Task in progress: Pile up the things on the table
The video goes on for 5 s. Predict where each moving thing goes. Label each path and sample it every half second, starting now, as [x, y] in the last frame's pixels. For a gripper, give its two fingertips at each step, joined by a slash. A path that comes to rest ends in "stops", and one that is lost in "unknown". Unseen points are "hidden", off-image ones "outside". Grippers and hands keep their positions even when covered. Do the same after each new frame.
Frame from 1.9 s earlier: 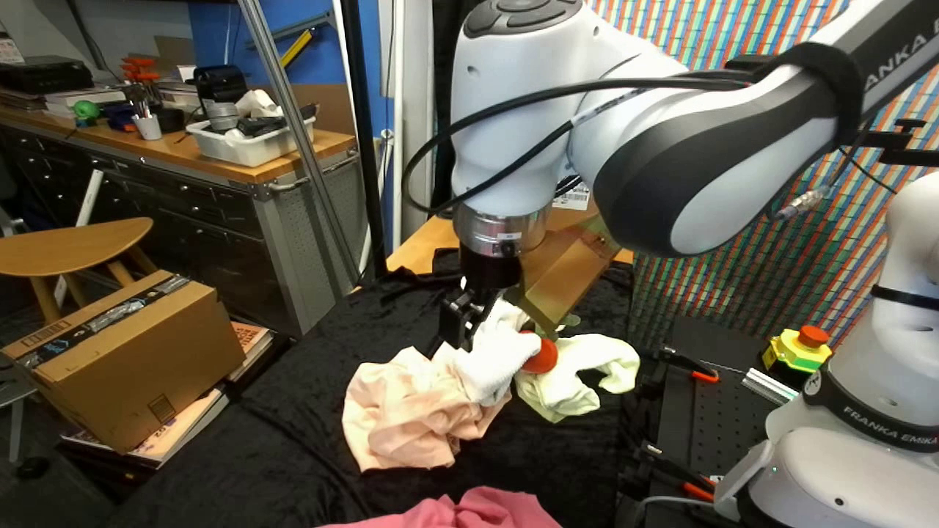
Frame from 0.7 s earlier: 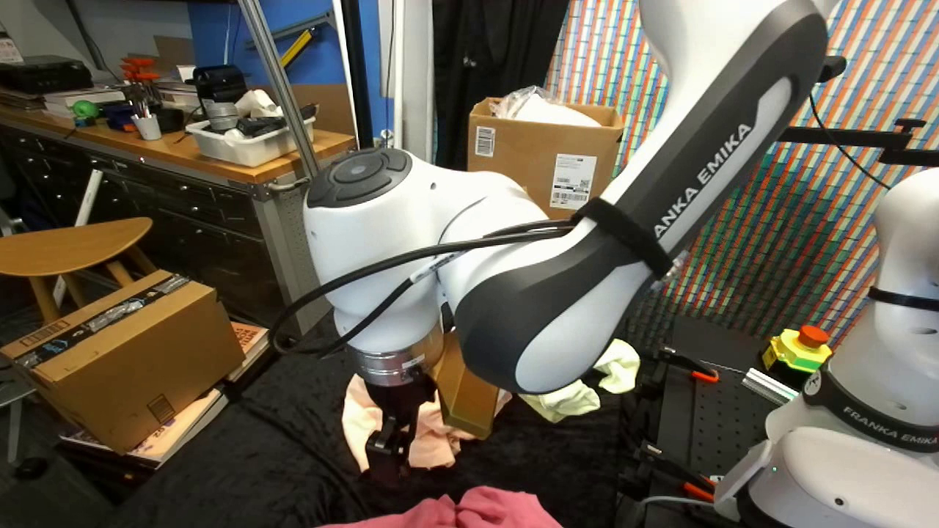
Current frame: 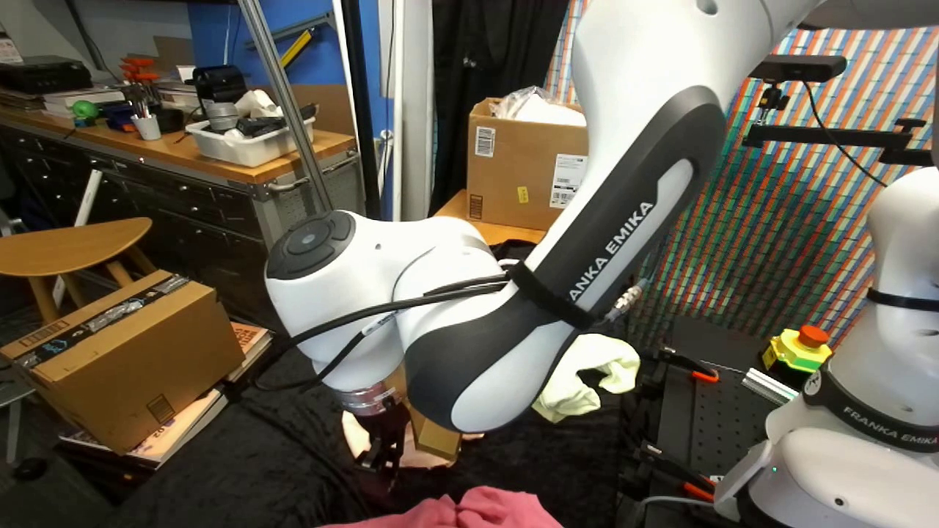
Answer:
peach cloth: [418, 409] [418, 409] [418, 409] [418, 409] [427, 391] [437, 372] [451, 350] [477, 329] [496, 330] [506, 337] [517, 345]
gripper: [418, 412]/[396, 476] [414, 393]/[393, 454] [415, 394]/[395, 450] [411, 403]/[402, 425] [410, 382]/[408, 387] [436, 330]/[433, 335] [473, 285]/[469, 289] [511, 262]/[506, 265] [544, 266]/[539, 269] [576, 297]/[571, 299] [593, 330]/[588, 333]

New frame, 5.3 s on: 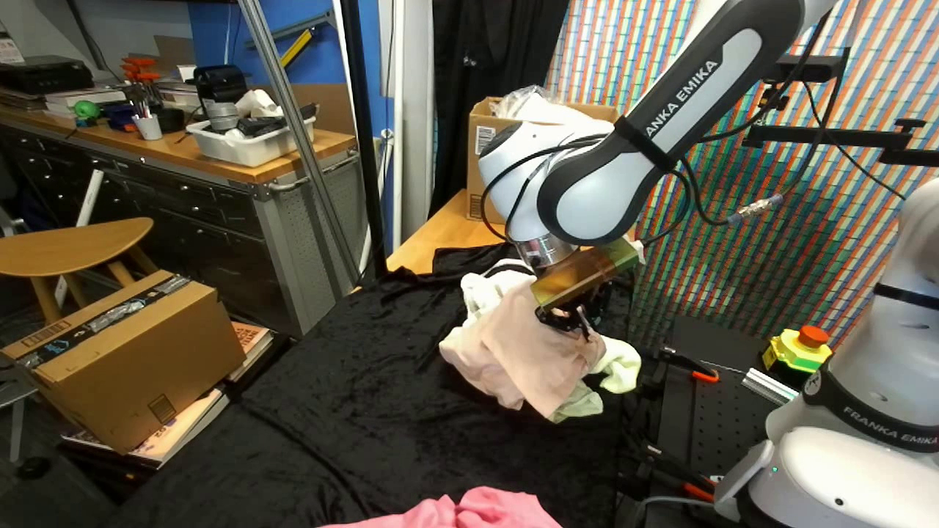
gripper: [593, 333]/[588, 335] [591, 315]/[564, 328] [584, 278]/[536, 300] [554, 290]/[506, 325] [506, 351]/[468, 407] [448, 415]/[420, 489] [410, 472]/outside outside outside outside outside

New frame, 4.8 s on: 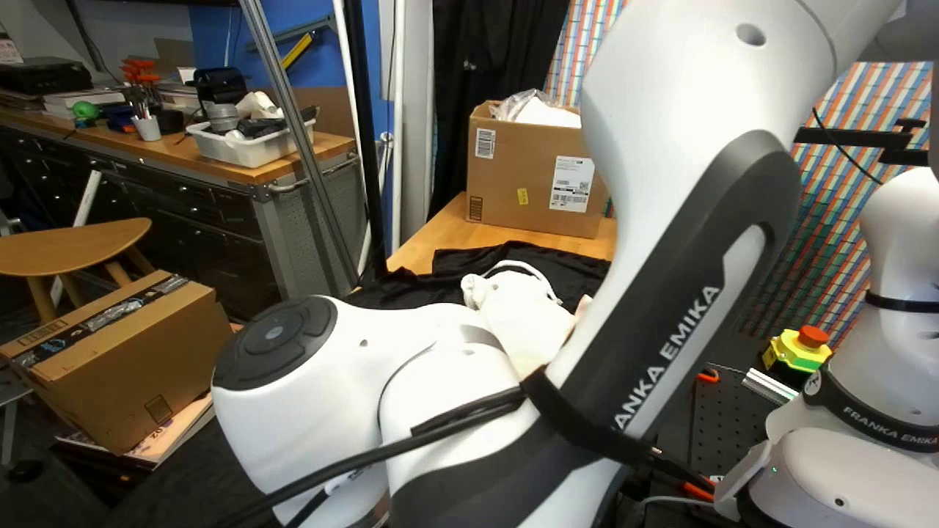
pink cloth: hidden hidden hidden [450, 485] [435, 403] [465, 343] [478, 321] [478, 332] [478, 343] stops
gripper: outside outside outside [418, 462]/[418, 471] [415, 317]/[414, 322] [465, 239]/[464, 243] [498, 243]/[496, 246] [515, 235]/[501, 251] [528, 222]/[503, 247] [577, 188]/[563, 212] [641, 155]/[650, 173]

